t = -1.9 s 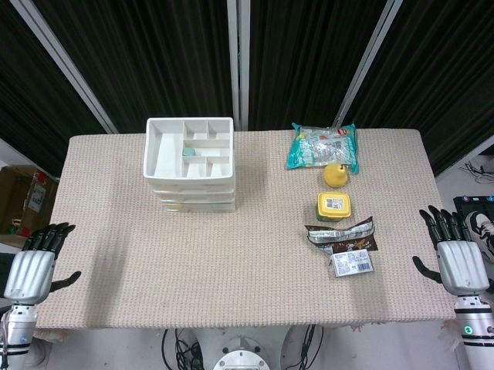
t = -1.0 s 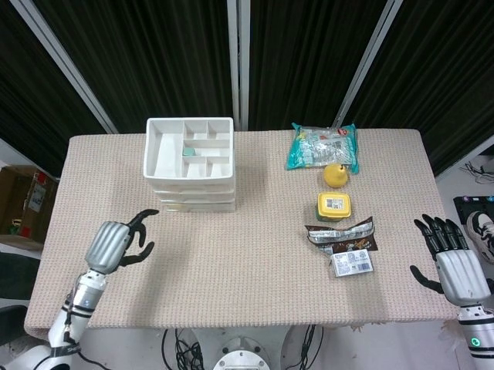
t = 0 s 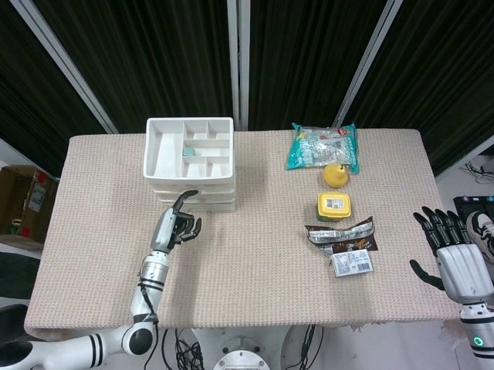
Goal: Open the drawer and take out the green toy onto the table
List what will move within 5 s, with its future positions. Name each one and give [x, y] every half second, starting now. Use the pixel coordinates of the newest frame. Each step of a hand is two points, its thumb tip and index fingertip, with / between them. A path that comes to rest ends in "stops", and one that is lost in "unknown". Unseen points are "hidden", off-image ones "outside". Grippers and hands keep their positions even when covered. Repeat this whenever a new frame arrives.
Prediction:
clear plastic drawer: [191, 173] [193, 172] [194, 173] [194, 176] [194, 182] [194, 183] [194, 183] [194, 183] [194, 190] [194, 206] [194, 206]
green toy: hidden hidden hidden hidden hidden hidden hidden hidden [198, 187] [201, 201] [200, 202]
small yellow toy: hidden hidden hidden hidden [176, 188] [176, 188] [176, 188] [176, 188] [174, 197] [174, 211] [174, 214]
small red toy: hidden hidden hidden hidden [211, 183] [211, 183] [211, 183] [211, 183] [211, 193] [213, 208] [213, 209]
teal binder clip: hidden hidden hidden hidden hidden hidden hidden hidden [187, 187] [188, 198] [188, 199]
left robot hand: [200, 219]/[198, 192] [205, 215]/[204, 190] [207, 212]/[208, 190] [205, 213]/[207, 194] [199, 224]/[200, 201] [178, 227]/[184, 204] [178, 216]/[185, 195] [180, 211]/[186, 190] [180, 220]/[186, 205] [181, 239]/[188, 224] [168, 245]/[175, 210]
right robot hand: [411, 261]/[414, 214] [415, 262]/[419, 215] [417, 263]/[422, 215] [415, 264]/[421, 216] [415, 265]/[421, 218] [420, 261]/[425, 214] [421, 262]/[427, 214] [424, 263]/[431, 216] stops

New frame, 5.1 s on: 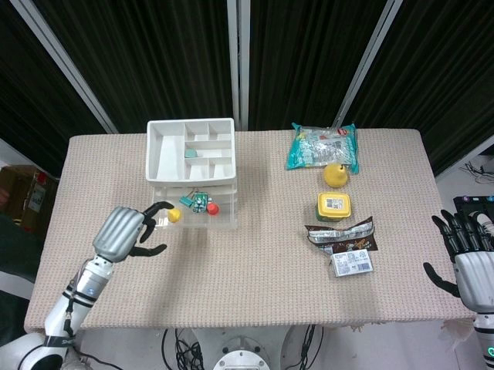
green toy: [200, 202] [200, 202] [200, 202] [200, 202] [200, 202] [201, 200] [198, 201] [193, 210] [198, 243] [219, 270] [228, 278]
left robot hand: [166, 246]/[173, 207] [181, 212]/[192, 187] [189, 207]/[208, 187] [198, 207]/[216, 190] [200, 208]/[217, 193] [199, 206]/[216, 190] [196, 207]/[212, 193] [190, 216]/[203, 203] [195, 250]/[208, 239] [216, 275]/[231, 264] [200, 268]/[216, 246]

